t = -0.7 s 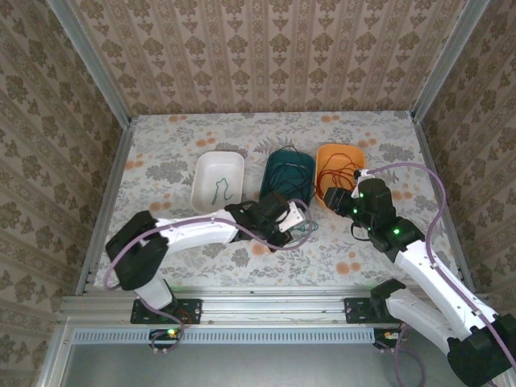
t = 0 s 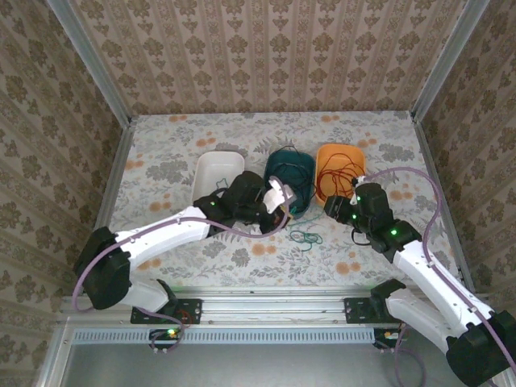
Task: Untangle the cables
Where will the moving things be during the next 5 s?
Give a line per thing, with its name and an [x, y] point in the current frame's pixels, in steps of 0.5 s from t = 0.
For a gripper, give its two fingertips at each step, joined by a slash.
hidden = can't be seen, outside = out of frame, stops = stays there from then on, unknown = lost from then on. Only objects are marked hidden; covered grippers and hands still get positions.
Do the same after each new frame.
green cable: [302, 222] [248, 197] [214, 181] stops
knotted green cable: [306, 239] [306, 239] [304, 238] [303, 235] [305, 229] [302, 221] [299, 212] [295, 211] [292, 210] stops
robot's left gripper: [291, 218]/[291, 218] [220, 172]/[220, 172] [225, 179]/[245, 182] [266, 205]/[281, 214] [279, 209]/[291, 219] [288, 209]/[295, 216] [290, 217]/[291, 217] [286, 211]/[286, 211] stops
robot's right gripper: [328, 201]/[339, 205] [320, 216]/[331, 219] [314, 235]/[325, 236] [317, 239]/[317, 239] [323, 236]/[324, 236] [312, 227]/[312, 227] [327, 213]/[328, 213] [328, 210]/[337, 210] [295, 211]/[302, 209] [290, 211]/[297, 209] [293, 206]/[301, 203]

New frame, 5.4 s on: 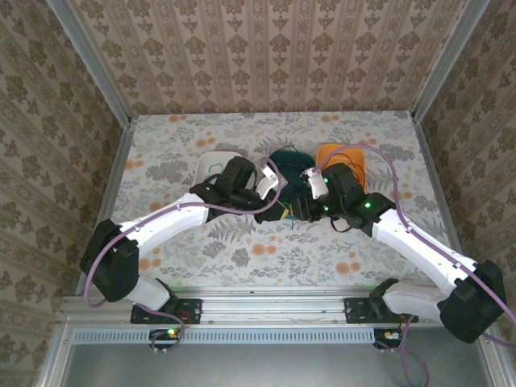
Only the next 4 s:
knotted green cable: [289, 211] [290, 214] [293, 207] [277, 187] [241, 173] [226, 178] stops
robot's left gripper: [287, 212]/[287, 213] [287, 212]/[287, 212] [288, 213]/[288, 213] [265, 192]/[265, 193] [219, 175]/[219, 175] [194, 176]/[217, 169] [119, 207]/[148, 191] [127, 205]/[154, 196] [136, 191]/[164, 183]
robot's right gripper: [292, 208]/[299, 205] [291, 208]/[292, 208] [321, 193]/[322, 193] [318, 191]/[327, 193] [319, 194]/[330, 196] [328, 198]/[340, 200] [356, 195]/[386, 201] [356, 181]/[385, 186] [352, 178]/[381, 181]

